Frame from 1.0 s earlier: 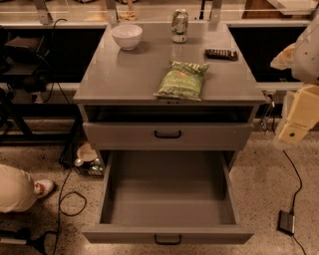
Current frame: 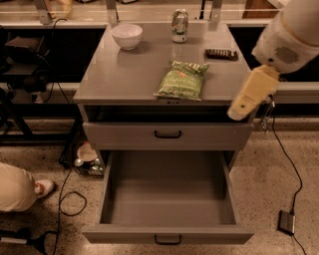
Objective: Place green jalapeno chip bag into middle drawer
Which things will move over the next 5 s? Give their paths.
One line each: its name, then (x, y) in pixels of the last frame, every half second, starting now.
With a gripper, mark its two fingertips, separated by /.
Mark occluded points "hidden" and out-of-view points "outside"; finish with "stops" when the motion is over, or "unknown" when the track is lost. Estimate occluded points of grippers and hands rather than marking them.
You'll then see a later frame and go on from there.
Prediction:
green jalapeno chip bag: (182, 81) (182, 81) (182, 81) (182, 81) (182, 81) (182, 81) (182, 81) (182, 80) (190, 77) (205, 74) (225, 73)
robot gripper with yellow fingers: (234, 117)/(231, 113) (230, 115)/(227, 110) (226, 113)/(223, 108) (207, 102)/(206, 96) (187, 91)/(190, 84) (171, 86)/(176, 77) (161, 93)/(168, 81) (166, 95)/(170, 86) (176, 92)/(178, 86) (196, 82)/(197, 77) (218, 80)/(218, 74)

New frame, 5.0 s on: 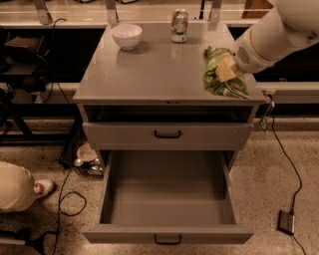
green jalapeno chip bag: (225, 73) (237, 101) (238, 111) (229, 145) (222, 162) (213, 172) (196, 187) (183, 196) (178, 200) (175, 203) (172, 206)
robot gripper with yellow fingers: (218, 80)/(218, 74) (227, 106)/(226, 100) (229, 116)/(228, 110) (221, 150)/(220, 144) (214, 166)/(214, 161) (206, 176)/(206, 171) (190, 190)/(191, 185) (178, 199)/(179, 194) (173, 202)/(174, 197) (173, 204)/(174, 198) (173, 206)/(174, 199)

